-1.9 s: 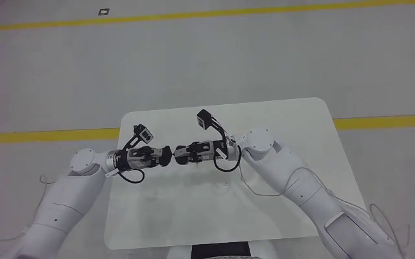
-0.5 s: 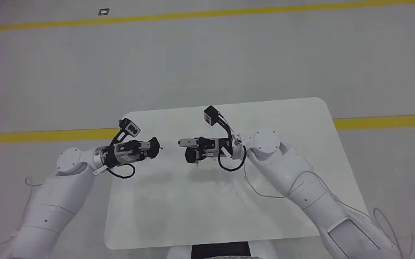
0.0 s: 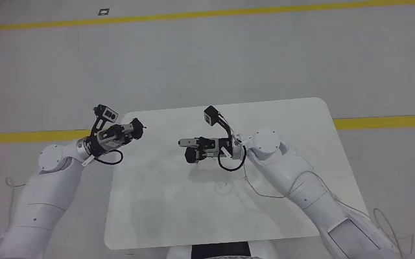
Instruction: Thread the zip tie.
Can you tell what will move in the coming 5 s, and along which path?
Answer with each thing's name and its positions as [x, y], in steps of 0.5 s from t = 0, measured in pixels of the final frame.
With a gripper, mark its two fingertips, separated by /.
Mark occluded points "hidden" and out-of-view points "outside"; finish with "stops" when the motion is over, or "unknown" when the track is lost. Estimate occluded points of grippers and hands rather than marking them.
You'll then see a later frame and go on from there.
robot's right gripper: [180, 142]/[187, 156] [178, 149]/[195, 158] [180, 169]/[207, 168] [176, 160]/[207, 153] [174, 158]/[205, 151] [175, 156]/[208, 150] [174, 163]/[207, 154] [175, 161]/[208, 151] [189, 160]/[199, 157] [196, 158]/[197, 158] [199, 161]/[200, 161]

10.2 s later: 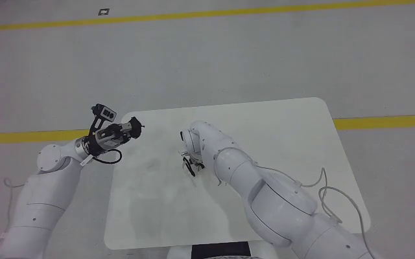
black zip tie: hidden hidden hidden [186, 121] [187, 114] [191, 104] [193, 94] [187, 95] [175, 99] [173, 102] [178, 102]
small black zip tie head: [143, 126] [143, 126] [143, 126] [143, 126] [143, 126] [143, 126] [143, 126] [148, 126] [159, 125] [163, 122] [167, 120]
robot's left gripper: [141, 124]/[141, 124] [141, 124]/[141, 124] [141, 124]/[141, 124] [141, 124]/[141, 124] [141, 124]/[141, 124] [141, 124]/[141, 124] [141, 124]/[141, 124] [145, 122]/[144, 122] [158, 122]/[158, 122] [161, 120]/[161, 119] [163, 118]/[163, 118]
robot's right gripper: [199, 164]/[200, 164] [200, 160]/[200, 160] [203, 153]/[203, 153] [185, 130]/[186, 130] [187, 124]/[187, 124] [196, 104]/[196, 105] [190, 102]/[191, 103] [187, 99]/[187, 100] [171, 108]/[171, 108] [167, 111]/[167, 111] [172, 109]/[172, 109]

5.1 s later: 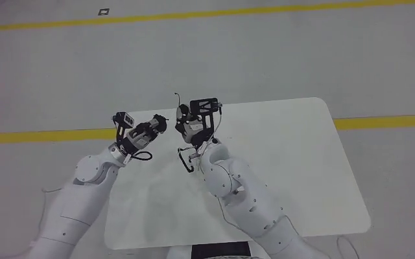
black zip tie: [180, 102] [204, 104] [201, 104] [195, 105] [194, 107] [194, 107] [194, 107] stops
small black zip tie head: [167, 119] [189, 118] stops
robot's left gripper: [165, 118]/[165, 118] [186, 117]/[186, 117] [191, 116]/[191, 116] [189, 119]/[189, 118] stops
robot's right gripper: [177, 109]/[178, 109] [200, 109]/[201, 109] [201, 110]/[202, 110] [193, 110]/[193, 110] [192, 112]/[192, 112] [192, 112]/[193, 112] [192, 112]/[192, 112] [192, 112]/[192, 112] [192, 114]/[192, 114] [196, 114]/[196, 114] [191, 115]/[192, 115]

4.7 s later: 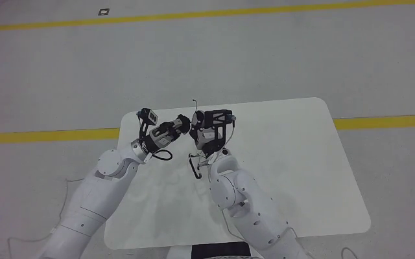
black zip tie: [196, 109] [196, 110] [196, 111] [197, 113] [198, 115] [197, 116] [197, 116] hidden hidden [193, 111] [174, 94]
small black zip tie head: [191, 121] [191, 121] [191, 121] hidden hidden [191, 121] [191, 121] [191, 121] hidden hidden [172, 107]
robot's left gripper: [189, 119]/[189, 119] [189, 119]/[189, 119] [189, 119]/[189, 119] [189, 119]/[189, 119] [189, 119]/[189, 119] [189, 119]/[189, 119] [189, 119]/[189, 119] [189, 119]/[189, 119] [189, 119]/[189, 119] [184, 114]/[184, 114] [170, 107]/[170, 106]
robot's right gripper: [194, 114]/[194, 114] [191, 116]/[191, 116] [191, 116]/[192, 116] [186, 116]/[197, 114] [188, 113]/[205, 110] [196, 109]/[200, 109] [194, 110]/[195, 110] [192, 112]/[192, 112] [185, 113]/[210, 109] [187, 118]/[224, 114] [187, 121]/[226, 112]

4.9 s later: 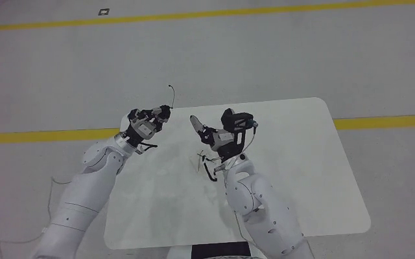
black zip tie: [174, 95] [174, 91] [178, 89] [179, 88] [179, 93] stops
small black zip tie head: [171, 108] [173, 104] [177, 102] [178, 102] [180, 107] stops
robot's left gripper: [169, 107]/[169, 107] [171, 104]/[171, 104] [176, 103]/[175, 103] [177, 102]/[177, 102] [180, 108]/[179, 107] stops
robot's right gripper: [189, 119]/[227, 112] [183, 123]/[225, 107] [178, 124]/[219, 101] [178, 126]/[219, 102] [175, 126]/[207, 94] [178, 125]/[207, 93] [183, 120]/[209, 91] [181, 116]/[194, 98] [180, 114]/[189, 101] [178, 111]/[184, 104] [177, 110]/[181, 104]

